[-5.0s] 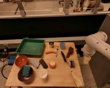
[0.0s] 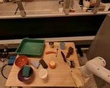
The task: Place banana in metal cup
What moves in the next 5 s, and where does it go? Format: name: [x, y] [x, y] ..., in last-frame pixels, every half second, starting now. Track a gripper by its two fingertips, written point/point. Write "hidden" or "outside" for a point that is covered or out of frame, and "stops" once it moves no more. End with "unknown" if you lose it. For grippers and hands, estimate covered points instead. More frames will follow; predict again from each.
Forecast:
pale yellow banana: [77, 79] [77, 79] [77, 79] [77, 79] [77, 79] [77, 79] [76, 78] [74, 77] [73, 76] [72, 75] [71, 74]
robot's right gripper: [84, 82]/[76, 69] [83, 82]/[75, 69] [82, 83]/[75, 70] [82, 83]/[75, 70] [82, 84]/[75, 71] [80, 83]/[69, 74] [76, 82]/[64, 78] [76, 80]/[64, 77] [73, 79]/[65, 76] [72, 78]/[68, 77] [72, 77]/[69, 76]

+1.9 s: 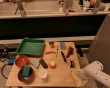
pale yellow banana: [77, 79] [77, 79] [76, 79] [75, 78] [73, 77] [72, 76] [71, 75] [70, 73] [69, 71] [69, 68] [68, 66]
robot's right gripper: [82, 84]/[75, 71] [80, 84]/[70, 73] [77, 82]/[64, 77] [76, 81]/[64, 77] [74, 79]/[65, 76] [72, 78]/[68, 77] [72, 77]/[68, 76] [71, 75]/[70, 75] [71, 73]/[71, 72] [71, 70]/[71, 70] [70, 67]/[70, 67]

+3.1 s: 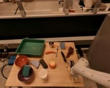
pale yellow banana: [71, 74] [70, 72] [69, 70] [68, 68] [68, 66] [67, 64] [66, 61] [65, 59] [64, 57] [63, 55] [62, 53]
robot's right gripper: [72, 77]/[69, 76] [71, 75]/[71, 75] [71, 72]/[71, 72] [71, 70]/[71, 69] [70, 67]/[69, 67] [69, 64]/[68, 64] [67, 62]/[66, 62] [66, 61]/[65, 60] [64, 58]/[64, 58] [63, 56]/[62, 56] [62, 55]/[61, 54]

